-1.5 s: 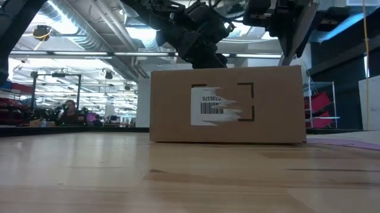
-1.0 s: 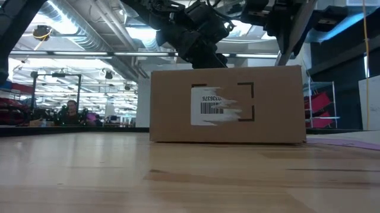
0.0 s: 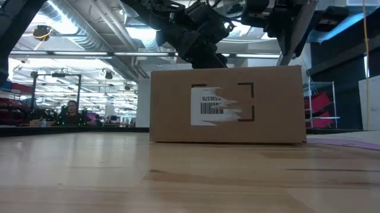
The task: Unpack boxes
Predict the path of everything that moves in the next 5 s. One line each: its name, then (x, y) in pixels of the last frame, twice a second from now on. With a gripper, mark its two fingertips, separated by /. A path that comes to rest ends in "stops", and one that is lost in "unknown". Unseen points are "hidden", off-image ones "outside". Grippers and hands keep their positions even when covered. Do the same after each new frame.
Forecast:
robot's left gripper: (235, 82)/(230, 78) (235, 82)/(230, 78) (236, 82)/(230, 78) (230, 77)/(223, 72) (197, 80)/(186, 71) (202, 65)/(193, 60) (194, 57)/(189, 50) (206, 54)/(200, 46) (236, 45)/(234, 38) (261, 41)/(260, 36) (260, 54)/(260, 55)
robot's right gripper: (288, 55)/(295, 56) (290, 54)/(297, 55) (292, 52)/(299, 52) (293, 52)/(300, 53) (292, 53)/(299, 53) (292, 53)/(299, 53) (293, 53)/(300, 53) (293, 52)/(300, 53) (292, 51)/(299, 52) (292, 51)/(299, 52) (297, 51)/(304, 51)

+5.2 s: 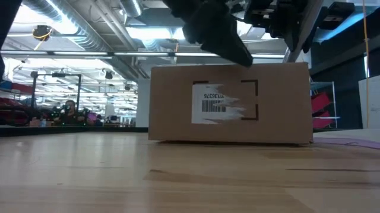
brown cardboard box: (230, 104) (229, 104) (227, 104) (225, 105) (225, 106) (225, 107) (225, 107) (224, 107) stops
gray utility knife: (304, 30) (303, 30) (301, 29) (300, 30) (300, 31) (299, 31) (300, 29) (310, 29) (328, 34) (325, 83) (322, 88)
robot's left gripper: (251, 59)/(250, 63) (242, 67)/(243, 76) (247, 61)/(250, 69) (260, 66)/(263, 77) (258, 73)/(263, 83) (258, 74)/(262, 84) (257, 74)/(262, 84) (254, 75)/(258, 85) (222, 41)/(229, 41) (152, 81)/(160, 79) (130, 112)/(137, 110)
robot's right gripper: (297, 51)/(304, 52) (295, 52)/(302, 52) (293, 50)/(300, 50) (293, 49)/(300, 50) (295, 45)/(302, 46) (293, 45)/(301, 46) (296, 39)/(305, 40) (317, 36)/(325, 37) (318, 53)/(323, 53) (310, 98)/(315, 100) (306, 101)/(311, 103)

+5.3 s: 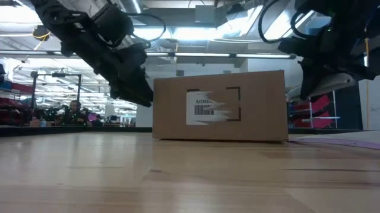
brown cardboard box: (221, 106) (240, 96) (241, 102) (242, 102) (242, 102) (234, 102) (226, 101) (224, 101) (224, 101) (230, 102) (235, 103)
gray utility knife: (320, 87) (321, 77) (328, 61) (343, 51) (350, 50) (345, 56) (336, 62) (313, 65) (291, 7) (310, 28) (330, 48)
robot's left gripper: (151, 106)/(157, 102) (175, 69)/(176, 51) (173, 61)/(174, 45) (158, 94)/(162, 87) (159, 95)/(163, 88) (166, 104)/(168, 94) (170, 100)/(166, 84) (172, 82)/(163, 61) (170, 80)/(159, 59) (168, 78)/(153, 56) (166, 83)/(152, 60)
robot's right gripper: (304, 99)/(309, 100) (303, 87)/(307, 88) (308, 66)/(311, 70) (355, 59)/(358, 65) outside (356, 68)/(360, 73) (318, 74)/(322, 77) (285, 73)/(289, 76) (279, 11)/(280, 19) (335, 13)/(333, 23) (339, 61)/(337, 66)

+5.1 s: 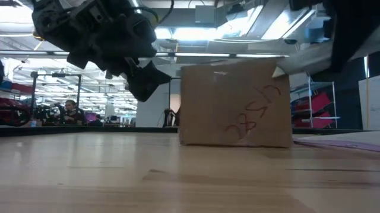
brown cardboard box: (236, 104) (246, 106) stops
gray utility knife: (334, 52) (341, 59) (324, 41) (303, 28) (295, 36) (287, 43) (285, 42) (285, 42) (287, 44) (287, 47) (292, 48)
robot's left gripper: (168, 78)/(155, 54) (173, 73)/(163, 47) (176, 75)/(166, 53) (183, 83)/(175, 66) (196, 56)/(186, 40) (201, 48)/(193, 32) (212, 58)/(207, 44) (215, 75)/(210, 63) (214, 78)/(209, 67) stops
robot's right gripper: (335, 70)/(334, 72) (329, 76)/(330, 75) (324, 40)/(320, 40) (295, 66)/(292, 63) (283, 68)/(282, 65) (278, 62)/(276, 59) (277, 60)/(275, 58) (278, 59)/(276, 56) (278, 60)/(276, 57) (281, 63)/(279, 60) (283, 63)/(282, 60)

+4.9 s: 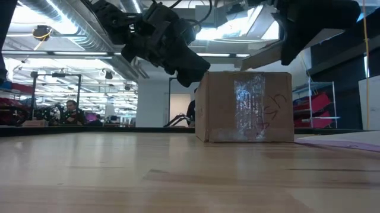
brown cardboard box: (245, 107) (245, 107) (245, 107) (244, 107) (239, 107) (234, 107) (230, 107) stops
gray utility knife: (292, 49) (292, 47) (294, 47) (294, 47) (296, 48) (299, 49) (305, 48) (321, 39) hidden hidden (379, 136)
robot's left gripper: (214, 78)/(209, 68) (214, 78)/(208, 68) (214, 78)/(208, 68) (214, 78)/(208, 68) (213, 78)/(206, 66) (203, 86)/(193, 76) (199, 82)/(188, 70) (201, 80)/(190, 68) (206, 75)/(196, 61) (207, 71)/(199, 54) (214, 44)/(211, 27)
robot's right gripper: (284, 64)/(282, 61) (284, 62)/(282, 60) (285, 63)/(283, 60) (286, 63)/(284, 61) (290, 65)/(288, 62) (290, 64)/(288, 62) (297, 67)/(294, 64) (311, 57)/(310, 55) outside outside outside

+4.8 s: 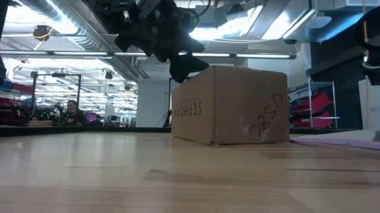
gray utility knife: (379, 136) hidden hidden hidden hidden (373, 140) (367, 138) (367, 138) (367, 138) (369, 139) (370, 139)
robot's left gripper: (208, 66)/(203, 49) (214, 35)/(213, 19) (214, 34)/(215, 15) (214, 35)/(215, 17) (214, 36)/(215, 21) (212, 39)/(214, 30) (212, 13)/(213, 6) (212, 10)/(214, 0) (215, 36)/(216, 28) (222, 39)/(224, 33) (224, 23)/(224, 23)

